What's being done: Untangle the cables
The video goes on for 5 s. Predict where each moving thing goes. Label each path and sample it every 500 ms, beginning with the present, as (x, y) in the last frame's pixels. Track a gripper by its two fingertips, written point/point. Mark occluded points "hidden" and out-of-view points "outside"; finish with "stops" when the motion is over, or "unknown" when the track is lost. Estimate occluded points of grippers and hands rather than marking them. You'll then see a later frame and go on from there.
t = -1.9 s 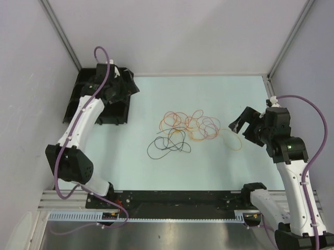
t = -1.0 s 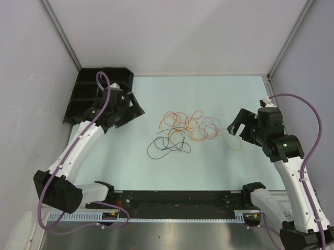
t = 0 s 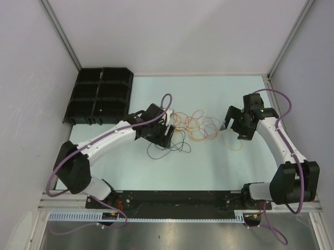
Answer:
dark brown cable: (168, 147) (168, 147) (170, 134) (166, 99) (166, 96) (166, 115) (165, 121) (165, 121) (165, 118) (169, 88) (176, 75)
robot's left gripper: (157, 141)/(169, 146) (167, 147)/(168, 148) (179, 111)/(179, 111) (166, 75)/(166, 75) (162, 57)/(162, 57) (162, 107)/(162, 107) (160, 108)/(160, 108) (160, 109)/(160, 109) (156, 110)/(156, 110) (147, 83)/(167, 84) (155, 78)/(175, 87)
robot's right gripper: (221, 129)/(238, 137) (223, 128)/(239, 136) (222, 128)/(238, 135) (220, 126)/(236, 134) (205, 105)/(216, 114) (194, 106)/(201, 122) (189, 117)/(197, 130) (182, 129)/(188, 137) (185, 128)/(185, 128) (182, 41)/(182, 41) (185, 60)/(185, 60)

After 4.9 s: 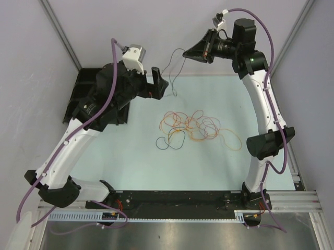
dark brown cable: (174, 70) (180, 87) (181, 97) (177, 103) (163, 97) (128, 81) (118, 76) (110, 79) (106, 81) (105, 84) (104, 86)
robot's left gripper: (147, 77)/(168, 83) (163, 76)/(182, 88) (179, 80)/(194, 90) (185, 79)/(185, 79) (161, 50)/(161, 50) (130, 20)/(130, 20) (102, 2)/(102, 2) outside outside (95, 6)/(95, 6) (81, 8)/(81, 8)
robot's right gripper: (183, 55)/(183, 55) (185, 68)/(185, 68) (187, 74)/(187, 74) (183, 75)/(189, 77) (213, 72)/(223, 80) (215, 82)/(226, 90) (218, 89)/(231, 95) (219, 91)/(232, 98) stops

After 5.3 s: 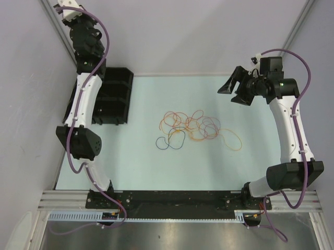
dark brown cable: (103, 85) (104, 87) (107, 90) stops
robot's left gripper: (75, 5)/(75, 5) (86, 8)/(86, 8) (98, 27)/(98, 27) (106, 52)/(106, 52) (99, 49)/(99, 49) (98, 65)/(98, 65) (106, 81)/(109, 74) (103, 78)/(114, 66) (142, 93)/(157, 90) (160, 130)/(173, 133) (168, 135)/(178, 139)
robot's right gripper: (219, 91)/(231, 99) (219, 92)/(231, 100) (219, 92)/(231, 100) (219, 92)/(231, 100) (220, 92)/(231, 100) (220, 92)/(231, 100) (220, 92)/(232, 100) (219, 92)/(231, 100) (218, 95)/(229, 103) (217, 102)/(228, 110) (215, 105)/(226, 113)

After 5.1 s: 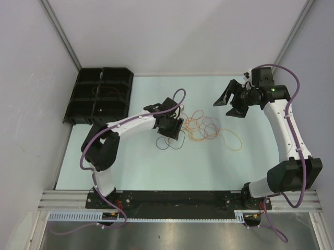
yellow knotted cable: (186, 132) (186, 104) (185, 75) (181, 79) (178, 75) (177, 73) (176, 73) (176, 72) (178, 80) (178, 83) (177, 89)
robot's left gripper: (169, 136)/(177, 139) (179, 108)/(179, 108) (174, 49)/(174, 49) (177, 62)/(177, 62) (169, 48)/(169, 48) (170, 50)/(170, 50) (169, 50)/(169, 50) (166, 51)/(166, 51) (172, 69)/(172, 69) (180, 73)/(180, 73) (182, 76)/(185, 75)
robot's right gripper: (215, 105)/(226, 113) (214, 102)/(225, 111) (208, 78)/(217, 83) (206, 76)/(213, 81) (198, 88)/(207, 92) (185, 109)/(195, 112) (185, 115)/(190, 116) (186, 111)/(186, 111) (181, 79)/(181, 79) (180, 82)/(180, 82) (179, 83)/(179, 83)

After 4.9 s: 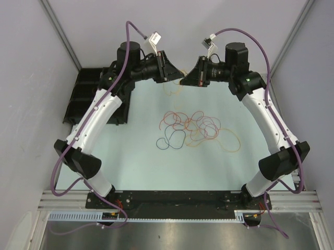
yellow knotted cable: (177, 89) (177, 91) (177, 94) (164, 92) (150, 90) (119, 78) (108, 85) (108, 80) (106, 71) (102, 84) (101, 95)
robot's left gripper: (182, 76)/(184, 75) (180, 75)/(186, 74) (181, 75)/(184, 74) (182, 76)/(182, 76) (163, 67)/(163, 67) (125, 42)/(125, 42) (110, 45)/(110, 45) (110, 37)/(110, 37) (107, 33)/(107, 33) (101, 46)/(101, 46) (105, 68)/(105, 68)
robot's right gripper: (179, 83)/(179, 83) (178, 84)/(178, 84) (176, 85)/(176, 85) (177, 86)/(177, 86) (178, 89)/(185, 89) (180, 93)/(187, 94) (181, 94)/(188, 95) (181, 94)/(188, 95) (184, 93)/(190, 94) (186, 93)/(193, 94) (186, 94)/(193, 96)

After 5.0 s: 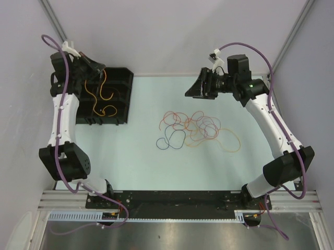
yellow knotted cable: (101, 95) (104, 98) (111, 99) (110, 102) (106, 105) (110, 110) (110, 114) (107, 108) stops
robot's left gripper: (104, 66)/(104, 66) (110, 73)/(110, 73) (124, 76)/(124, 76) (117, 90)/(117, 90) (110, 94)/(110, 94) (119, 110)/(119, 110) (119, 114)/(119, 114) (114, 103)/(116, 102) (101, 106)/(112, 95) (86, 105)/(95, 96) (90, 111)/(95, 106)
robot's right gripper: (186, 94)/(193, 96) (187, 94)/(194, 96) (187, 95)/(194, 97) (189, 95)/(196, 96) (190, 94)/(197, 96) (190, 96)/(197, 98) (190, 98)/(197, 100) (191, 97)/(198, 100) (192, 97)/(199, 100) (193, 99)/(200, 102) (194, 99)/(201, 102)

